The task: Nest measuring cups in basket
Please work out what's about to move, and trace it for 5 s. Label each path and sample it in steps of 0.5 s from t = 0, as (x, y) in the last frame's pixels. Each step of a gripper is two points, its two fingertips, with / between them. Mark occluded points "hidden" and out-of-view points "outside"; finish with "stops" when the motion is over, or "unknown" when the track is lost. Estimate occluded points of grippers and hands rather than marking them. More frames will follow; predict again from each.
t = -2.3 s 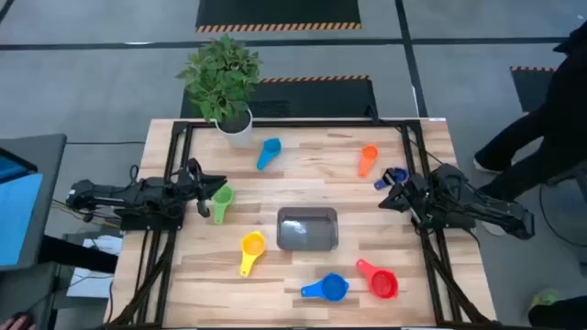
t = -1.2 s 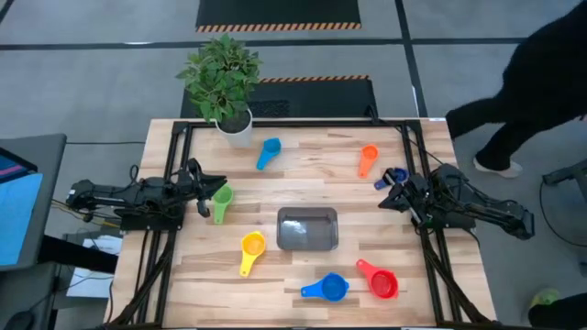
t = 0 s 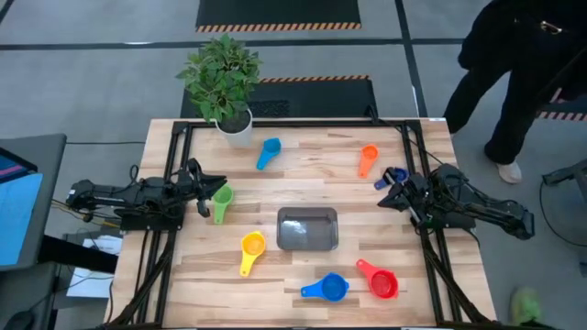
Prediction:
robot's left gripper: (227, 178)/(227, 181) (227, 178)/(227, 180) (226, 181)/(227, 184) (230, 182)/(230, 185) (280, 196)/(280, 199) (282, 195)/(282, 198) (274, 177)/(274, 180) (275, 192)/(275, 195) stops
robot's right gripper: (379, 205)/(378, 204) (377, 202)/(377, 200) (382, 204)/(381, 203) (384, 204)/(384, 202) (374, 204)/(373, 203) (366, 227)/(366, 226) (349, 233)/(349, 232) (366, 250)/(366, 250) (390, 284)/(390, 281) (389, 278)/(391, 273) (384, 278)/(388, 268)

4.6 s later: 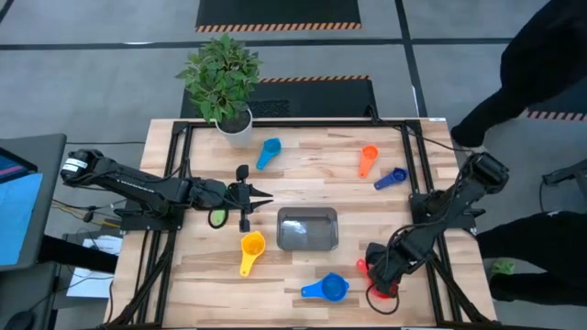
red measuring cup: (379, 280) (376, 278) (374, 277) (369, 268) (330, 244) (311, 233) (309, 232) (309, 232) (308, 232) (306, 231) (304, 229)
robot's left gripper: (273, 196)/(273, 199) (273, 196)/(273, 199) (273, 196)/(273, 199) (272, 197)/(273, 200) (272, 198)/(273, 201) (284, 212)/(284, 215) (292, 214)/(292, 218) (291, 210)/(291, 221) (287, 223)/(287, 231) (281, 231)/(278, 241) (281, 226)/(279, 236)
robot's right gripper: (389, 279)/(391, 272) (383, 280)/(386, 270) (380, 273)/(381, 271) (375, 265)/(375, 264) (334, 234)/(334, 233) (312, 225)/(312, 225) (311, 226)/(311, 226) (311, 226)/(311, 226) (312, 228)/(312, 226) (306, 230)/(306, 228) (305, 224)/(305, 221)

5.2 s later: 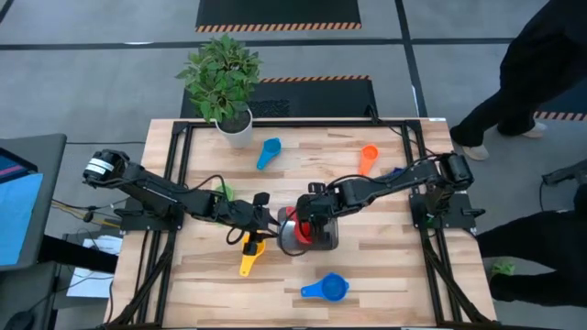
large blue measuring cup: (327, 288) (327, 288) (327, 288) (327, 288) (327, 288) (326, 289) (322, 289) (307, 289) (301, 290) stops
robot's left gripper: (281, 226)/(279, 236) (281, 226)/(279, 236) (281, 225)/(279, 235) (281, 225)/(280, 235) (281, 232)/(279, 242) (282, 239)/(279, 250) (281, 240)/(278, 250) (280, 239)/(278, 250) (278, 248)/(275, 259) (287, 274)/(286, 286) (296, 265)/(296, 277)
robot's right gripper: (305, 219)/(305, 219) (306, 226)/(306, 222) (306, 224)/(306, 220) (359, 262)/(360, 258) (356, 268)/(357, 264) (347, 289)/(347, 285) (349, 296)/(349, 292) (331, 290)/(331, 286) (332, 285)/(331, 281) (372, 274)/(372, 270) (382, 281)/(384, 277)

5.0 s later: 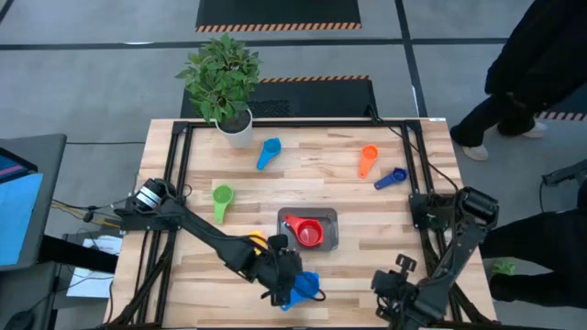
large blue measuring cup: (301, 290) (300, 290) (296, 290) (294, 289) (294, 289) (294, 289) (292, 290) (288, 291) (285, 292) (284, 291) hidden
robot's left gripper: (296, 265)/(296, 277) (299, 266)/(301, 279) (299, 269)/(302, 282) (297, 267)/(300, 279) (287, 268)/(291, 279) (284, 274)/(289, 285) (283, 275)/(290, 285) (286, 279)/(292, 289) (286, 284)/(286, 284) (293, 275)/(293, 275) (308, 221)/(308, 221)

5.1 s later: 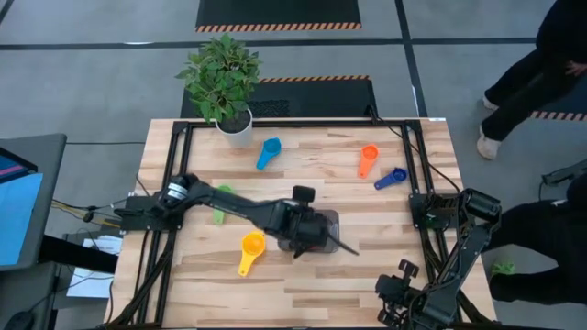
yellow measuring cup: (252, 250) (252, 250) (252, 250) (252, 250) (252, 250) (252, 250) (255, 249) (260, 245) (266, 241) (280, 236) (302, 230)
robot's left gripper: (311, 214)/(311, 214) (311, 216)/(311, 216) (309, 219)/(309, 222) (294, 215)/(294, 221) (239, 197)/(240, 203) (239, 224)/(240, 229) (246, 229)/(249, 237) (253, 235)/(256, 243) (257, 234)/(257, 234) (298, 211)/(298, 211) (314, 218)/(314, 218)
robot's right gripper: (382, 288)/(383, 284) (382, 289)/(383, 285) (380, 288)/(382, 284) (380, 287)/(381, 283) (373, 272)/(375, 269) (364, 262)/(366, 259) (372, 263)/(374, 259) (381, 264)/(384, 261) (402, 259)/(405, 257) stops

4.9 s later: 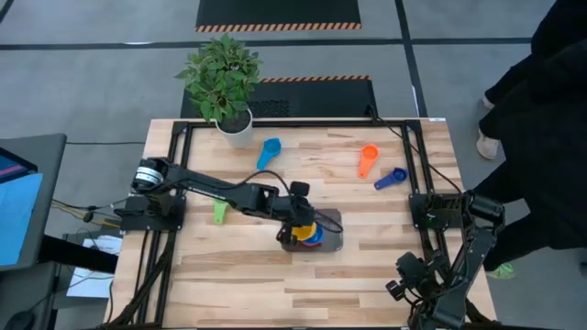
yellow measuring cup: (300, 230) (309, 231) (314, 233) (317, 232) stops
robot's left gripper: (311, 217)/(311, 217) (327, 216)/(327, 216) (336, 225)/(336, 225) (334, 225)/(334, 225) (330, 223)/(329, 223) (330, 220)/(327, 223) (330, 217)/(327, 222) (334, 213)/(331, 218) (336, 216)/(333, 220) (323, 229)/(320, 234) (312, 251)/(312, 251)
robot's right gripper: (404, 261)/(407, 259) (404, 261)/(407, 259) (399, 264)/(402, 261) (399, 267)/(402, 264) (399, 267)/(402, 265) (398, 270)/(401, 267) stops

